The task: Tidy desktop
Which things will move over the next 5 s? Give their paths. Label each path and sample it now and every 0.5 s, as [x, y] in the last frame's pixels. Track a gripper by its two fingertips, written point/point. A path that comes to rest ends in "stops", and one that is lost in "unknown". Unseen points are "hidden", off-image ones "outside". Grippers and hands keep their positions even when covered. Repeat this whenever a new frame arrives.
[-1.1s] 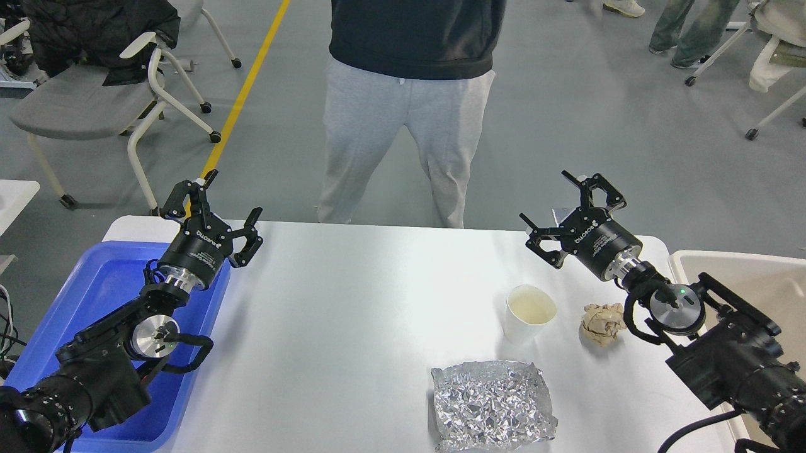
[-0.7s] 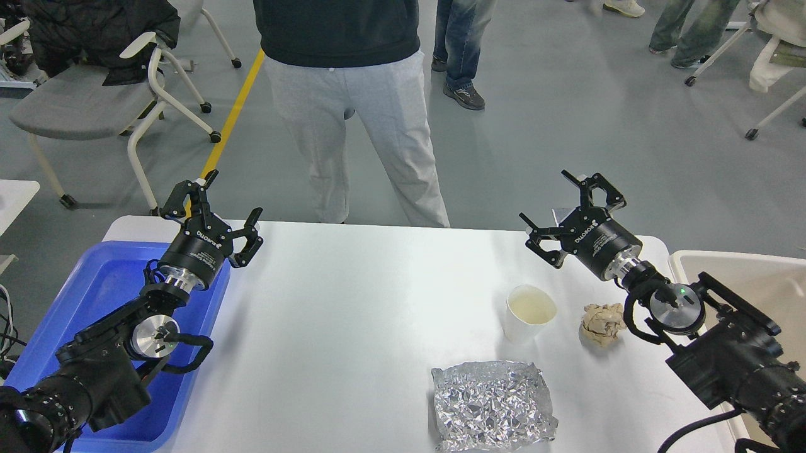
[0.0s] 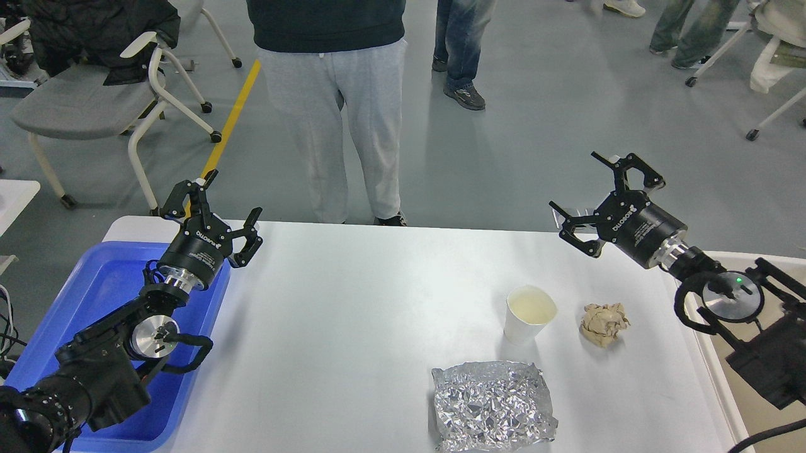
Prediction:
white paper cup: [529, 315] [529, 315] [529, 315] [529, 315] [529, 315] [529, 315] [528, 312] [527, 309] [541, 283] [587, 215] [675, 173]
robot's right gripper: [592, 156]/[552, 198] [607, 150]/[579, 205] [550, 225]/[564, 270] [541, 273]/[572, 303] [528, 282]/[561, 309] [523, 291]/[554, 316] [529, 301]/[540, 310] [535, 307]/[535, 307] [549, 289]/[549, 289] [591, 215]/[591, 215] [694, 175]/[694, 175]

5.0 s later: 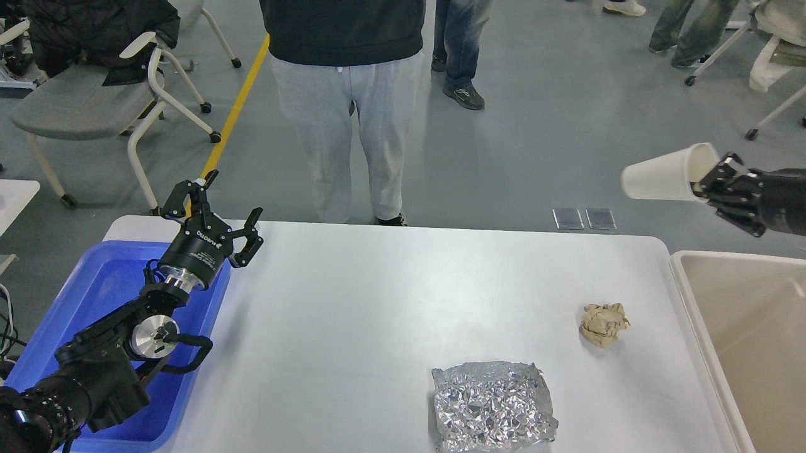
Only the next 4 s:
white paper cup: [670, 174] hidden hidden hidden [802, 344] hidden hidden hidden hidden
robot's right gripper: [691, 176]/[691, 176] outside outside outside outside outside outside/[794, 333] [735, 166]/[692, 208] [628, 124]/[583, 162]

